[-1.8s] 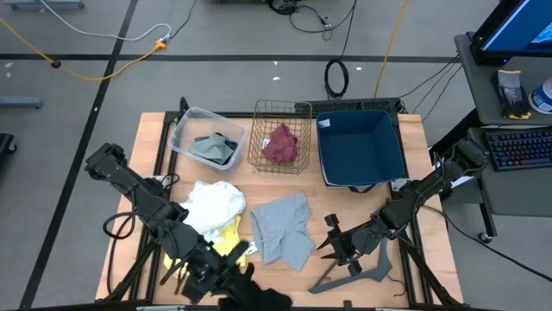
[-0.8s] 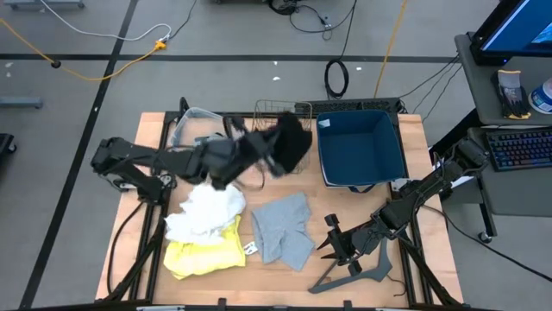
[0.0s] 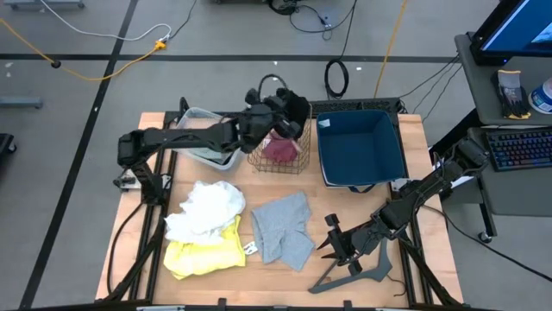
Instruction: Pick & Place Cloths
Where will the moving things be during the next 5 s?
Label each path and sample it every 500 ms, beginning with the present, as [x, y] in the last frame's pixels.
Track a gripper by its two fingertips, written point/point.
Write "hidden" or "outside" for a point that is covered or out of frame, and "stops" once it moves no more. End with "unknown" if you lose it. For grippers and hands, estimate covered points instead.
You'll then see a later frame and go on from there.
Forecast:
black cloth: [291, 114] [283, 121] [284, 129] stops
robot's left gripper: [286, 96]/[286, 96] [282, 107]/[282, 107] [284, 123]/[284, 124] [286, 131]/[288, 133] [284, 131]/[291, 142] [279, 136]/[287, 151] [282, 179]/[284, 197] [276, 216]/[275, 236] [274, 226]/[273, 246] [275, 228]/[274, 247] [275, 225]/[275, 243]

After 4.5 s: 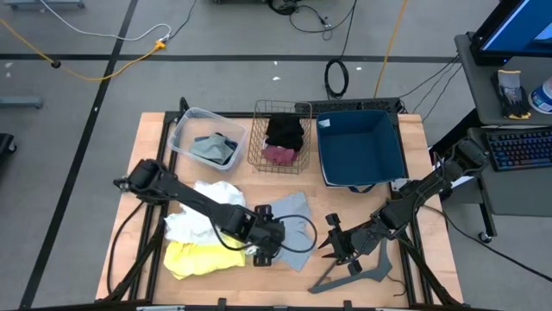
grey cloth: [282, 230] [283, 230] [285, 230] [285, 231] [288, 237] [287, 241] [284, 241] [279, 216] [277, 185] [277, 155] [278, 130]
robot's left gripper: [275, 228]/[274, 247] [275, 225]/[275, 243] [275, 225]/[276, 243] [275, 235]/[275, 245] [280, 247]/[280, 247] [276, 251]/[276, 251] [277, 237]/[277, 237] [271, 211]/[271, 211] [277, 184]/[277, 184] [273, 141]/[273, 142] [267, 117]/[267, 118]

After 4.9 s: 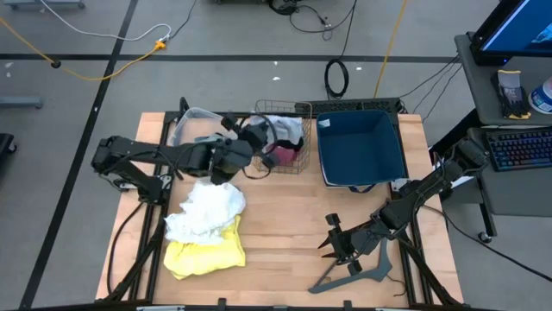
grey cloth: [277, 130] [281, 129] [284, 130] [283, 139] [281, 148] stops
robot's left gripper: [268, 121]/[269, 121] [267, 110]/[267, 110] [276, 121]/[277, 122] [277, 135]/[277, 135] [278, 145]/[278, 145] [279, 148]/[284, 154] [276, 138]/[284, 149] [266, 156]/[273, 169] [243, 203]/[248, 219] [218, 209]/[227, 225] [211, 212]/[220, 229]

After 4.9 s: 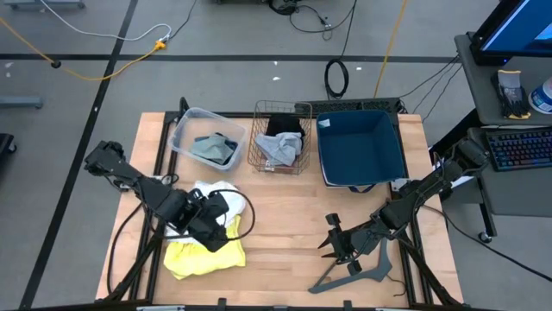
white cloth: [205, 213] [206, 211] [206, 210] [209, 210] [229, 213] [246, 203] [269, 190] [290, 172] [298, 159] [303, 154] [304, 154]
robot's left gripper: [213, 212]/[223, 228] [199, 209]/[210, 223] [203, 213]/[212, 224] [209, 218]/[211, 221] [215, 215]/[217, 218] [228, 203]/[229, 207] [248, 189]/[250, 193] [268, 171]/[270, 175] [277, 156]/[279, 160] [287, 152]/[288, 156] [286, 152]/[288, 156]
robot's right gripper: [321, 256]/[318, 249] [321, 256]/[318, 249] [321, 256]/[318, 249] [321, 256]/[318, 249] [321, 256]/[318, 249] [321, 256]/[318, 249] [315, 262]/[311, 254] [318, 265]/[317, 257] [334, 261]/[338, 254] [323, 223]/[331, 211] [314, 184]/[326, 168]

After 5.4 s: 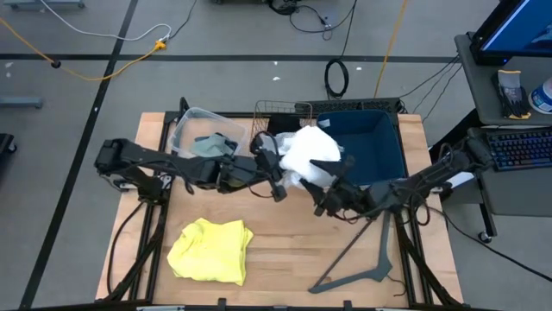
white cloth: [309, 157] [316, 161] [321, 151] [327, 141] [332, 131] [354, 114] [368, 106] [362, 117] [355, 133] [354, 146] [353, 152]
robot's left gripper: [292, 158]/[294, 161] [301, 165]/[303, 168] [301, 165]/[302, 169] [298, 162]/[302, 173] [293, 170]/[298, 190] [276, 189]/[280, 209] [269, 195]/[273, 216] stops
robot's right gripper: [301, 178]/[311, 160] [299, 165]/[307, 148] [300, 159]/[303, 153] [305, 152]/[306, 150] [331, 125]/[333, 123] [364, 98]/[367, 97] [370, 93]/[373, 92] [364, 103]/[367, 102] [358, 115]/[360, 113] [357, 130]/[359, 128] [354, 137]/[358, 134]

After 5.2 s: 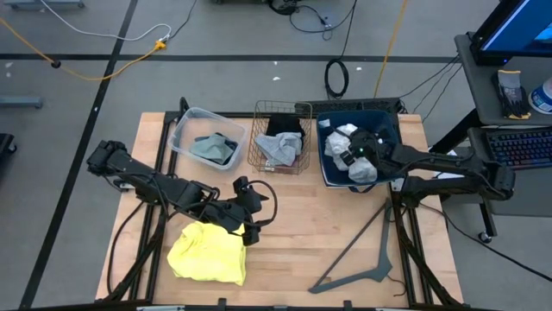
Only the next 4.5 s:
yellow cloth: [210, 251] [210, 251] [210, 251] [210, 251] [210, 251] [210, 251] [211, 251] [213, 250] [222, 243] [243, 229]
robot's left gripper: [269, 199]/[273, 219] [265, 210]/[266, 230] [247, 206]/[251, 225] [234, 224]/[238, 242] [224, 248]/[227, 267] [216, 257]/[219, 276] [217, 256]/[220, 275] [217, 257]/[219, 274] [230, 253]/[231, 259] [249, 239]/[249, 240]
robot's right gripper: [352, 139]/[359, 134] [340, 143]/[352, 133] [342, 137]/[354, 127] [339, 137]/[348, 126] stops

